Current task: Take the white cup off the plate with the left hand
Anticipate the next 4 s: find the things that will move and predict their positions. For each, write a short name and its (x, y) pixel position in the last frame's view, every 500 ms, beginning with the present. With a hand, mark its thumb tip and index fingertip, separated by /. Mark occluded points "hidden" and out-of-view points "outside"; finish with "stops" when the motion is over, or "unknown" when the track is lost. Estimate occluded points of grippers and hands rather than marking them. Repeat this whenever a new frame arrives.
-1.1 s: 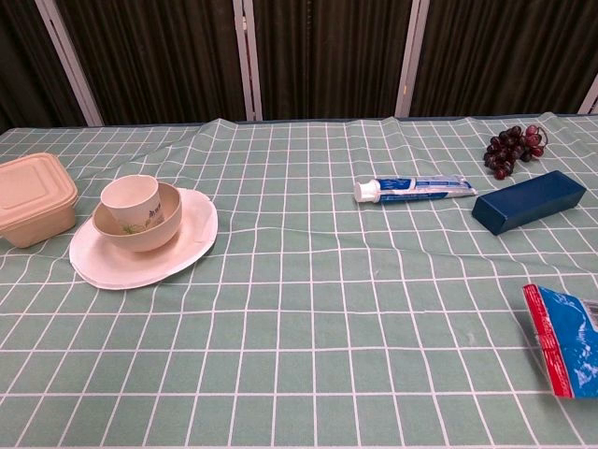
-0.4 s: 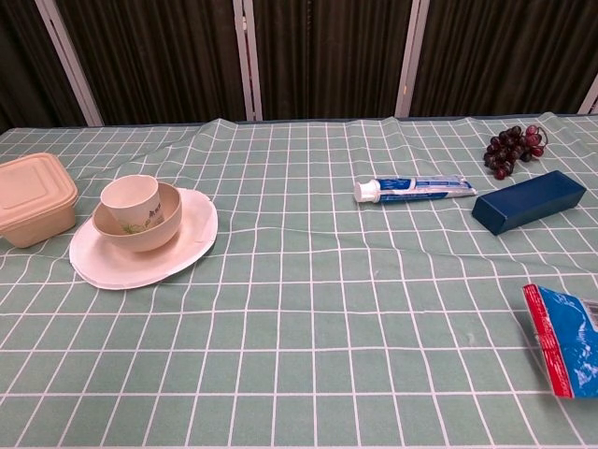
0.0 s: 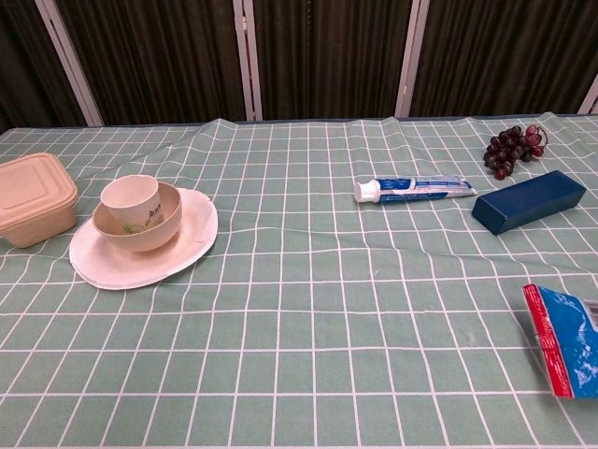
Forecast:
white paper cup: (135, 208) (135, 208) (135, 208) (135, 208) (139, 204) (164, 194) (208, 258) (195, 290) (180, 294)
left robot hand: outside (58, 213)/(64, 193) (99, 214)/(107, 196) (116, 220)/(121, 205) (115, 190)/(124, 191) (133, 171)/(145, 179) (178, 241)/(189, 251) (152, 289)/(172, 280) (121, 311)/(167, 244)

